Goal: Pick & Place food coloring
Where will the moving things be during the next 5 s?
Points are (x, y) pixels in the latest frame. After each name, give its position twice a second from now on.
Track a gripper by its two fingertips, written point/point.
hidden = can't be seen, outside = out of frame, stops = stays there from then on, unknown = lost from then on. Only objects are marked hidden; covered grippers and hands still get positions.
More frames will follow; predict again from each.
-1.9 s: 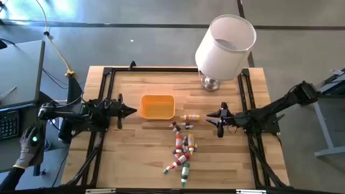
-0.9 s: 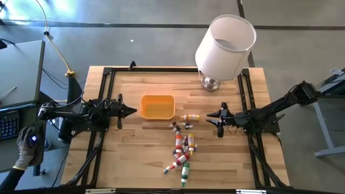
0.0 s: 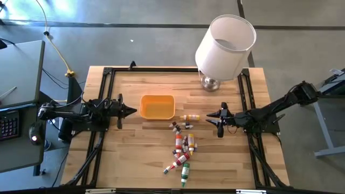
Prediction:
robot's left gripper: (137, 112)/(137, 112) (137, 112)/(137, 112) (137, 112)/(137, 112) (137, 112)/(137, 112) (137, 109)/(137, 109) (137, 109)/(137, 109) (137, 107)/(137, 107) (137, 107)/(137, 107) (137, 108)/(137, 108) (135, 102)/(135, 102) (135, 102)/(135, 102)
robot's right gripper: (206, 120)/(206, 116) (206, 120)/(206, 116) (206, 120)/(206, 116) (206, 120)/(206, 116) (206, 120)/(206, 116) (206, 120)/(206, 116) (206, 120)/(206, 116) (206, 120)/(206, 115) (205, 124)/(205, 120) (207, 131)/(206, 127) (208, 113)/(208, 108)

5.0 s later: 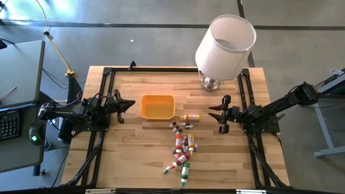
yellow food coloring bottle: (191, 117) (191, 117) (191, 117) (191, 117) (191, 117) (189, 115) (182, 104) (164, 104) (158, 103) stops
robot's left gripper: (135, 102)/(135, 102) (134, 99)/(134, 99) (135, 100)/(135, 100) (135, 101)/(135, 101) (135, 101)/(135, 101) (135, 101)/(135, 101) (135, 101)/(135, 101) (135, 101)/(135, 101) (135, 101)/(135, 101) (137, 102)/(138, 104) (142, 101)/(143, 102)
robot's right gripper: (208, 113)/(208, 108) (191, 109)/(192, 103) (183, 117)/(184, 110) (184, 121)/(185, 115) (186, 122)/(186, 117) (185, 121)/(185, 116) (175, 107)/(176, 102) (159, 106)/(159, 101) (155, 104)/(156, 100) (156, 103)/(156, 98) (153, 106)/(154, 101)

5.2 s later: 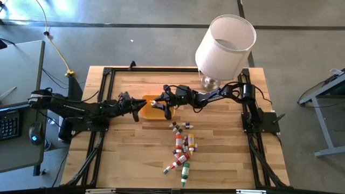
yellow food coloring bottle: (155, 104) (156, 106) (160, 108) (165, 109) (167, 110) (166, 110) (168, 110) stops
orange plastic tub: (157, 107) (157, 107) (157, 107) (157, 107) (158, 107) (158, 106) (160, 106) (162, 106) (164, 106) stops
robot's left gripper: (147, 101)/(148, 103) (156, 102)/(156, 103) (151, 94)/(152, 96) (149, 97)/(151, 98) (150, 98)/(151, 100) (150, 97)/(151, 99) (150, 96)/(151, 98) (150, 96)/(151, 98) (149, 97)/(151, 99) (149, 97)/(150, 99) (152, 100)/(153, 102)
robot's right gripper: (152, 106)/(152, 101) (152, 108)/(152, 103) (157, 102)/(157, 99) (160, 105)/(160, 101) (167, 103)/(165, 98) (167, 107)/(165, 102) (170, 109)/(168, 104) (175, 111)/(172, 107) (175, 113)/(172, 109) (173, 109)/(171, 106) (173, 95)/(170, 92)

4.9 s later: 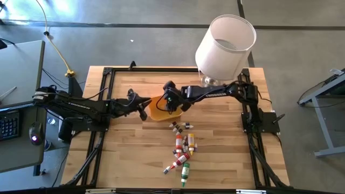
yellow food coloring bottle: (170, 110) (169, 110) (167, 110) (167, 109) (167, 105) (165, 101) hidden (176, 95) (178, 96) (178, 97) (178, 100)
robot's left gripper: (151, 99)/(152, 101) (153, 101)/(154, 103) (153, 101)/(154, 103) (152, 101)/(153, 103) (152, 101)/(153, 103) (153, 102)/(154, 104) (154, 102)/(156, 107) stops
robot's right gripper: (174, 97)/(171, 94) (173, 106)/(170, 103) (174, 110)/(171, 105) (174, 110)/(172, 106) (175, 102)/(173, 98) (173, 93)/(170, 91) (172, 94)/(169, 93) (180, 90)/(176, 89) (181, 91)/(177, 91) (182, 93)/(178, 93) (181, 96)/(176, 95)

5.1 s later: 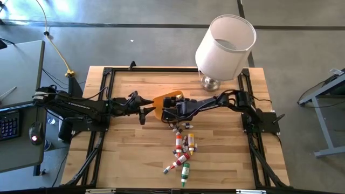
robot's right gripper: (182, 95)/(176, 95) (182, 94)/(176, 93) (181, 91)/(176, 90) (188, 86)/(184, 83) (191, 108)/(191, 102) (187, 135)/(185, 130) (193, 149)/(189, 145) (191, 150)/(187, 146) (195, 149)/(190, 147) (196, 142)/(191, 140) (195, 137)/(191, 135)

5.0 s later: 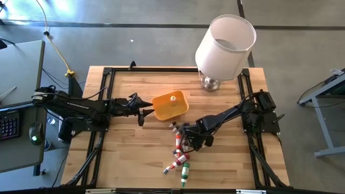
yellow food coloring bottle: hidden hidden hidden (182, 96) (177, 100) (171, 105) (168, 107) (168, 107) (168, 106) (166, 106) (164, 106)
robot's left gripper: (153, 105)/(155, 110) (153, 105)/(155, 110) (152, 103)/(154, 108) (153, 103)/(155, 108) (154, 101)/(156, 106) (165, 104)/(166, 110) (169, 106)/(170, 113) (169, 107)/(170, 111) (169, 107)/(170, 111) (167, 107)/(167, 111) (164, 105)/(165, 109)
robot's right gripper: (195, 137)/(191, 135) (193, 136)/(190, 134) (177, 121)/(175, 117) (178, 99)/(179, 95) (176, 99)/(177, 95) (167, 109)/(166, 104) (165, 109)/(165, 104) (165, 109)/(165, 104) (165, 108)/(165, 101) (169, 104)/(169, 96) (186, 104)/(188, 97)

